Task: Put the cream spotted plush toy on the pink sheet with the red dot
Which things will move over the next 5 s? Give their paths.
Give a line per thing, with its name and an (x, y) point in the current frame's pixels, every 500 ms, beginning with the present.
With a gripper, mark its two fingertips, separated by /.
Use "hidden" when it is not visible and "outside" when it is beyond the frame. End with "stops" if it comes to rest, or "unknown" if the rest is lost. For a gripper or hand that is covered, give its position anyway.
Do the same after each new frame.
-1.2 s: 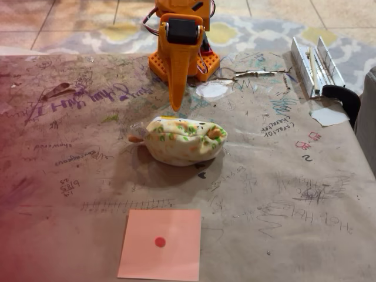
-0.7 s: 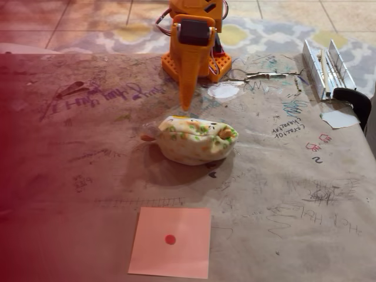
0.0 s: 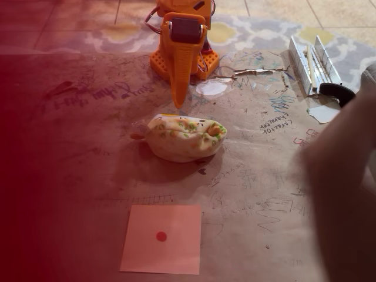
cream spotted plush toy: (184, 138) (184, 138) (184, 138) (184, 138) (184, 138) (177, 140) (183, 140) (184, 146) (184, 138) (178, 136) (176, 136)
orange robot gripper: (177, 106)/(179, 108) (177, 106)/(179, 108) (177, 106)/(179, 108) (177, 106)/(179, 108) (177, 106)/(179, 108) (171, 108)/(173, 110) (178, 108)/(180, 110) (180, 115)/(182, 117) (178, 107)/(180, 109) (206, 68)/(209, 71) (185, 86)/(211, 89)

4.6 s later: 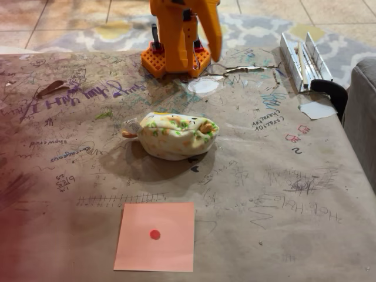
cream spotted plush toy: (177, 136) (176, 136) (175, 133) (174, 118) (172, 103) hidden hidden hidden hidden hidden (169, 254)
orange robot gripper: (213, 59)/(217, 62) (178, 93)/(210, 95) (150, 117)/(202, 119) (155, 102)/(190, 106) (160, 86)/(178, 93) outside outside outside outside outside outside

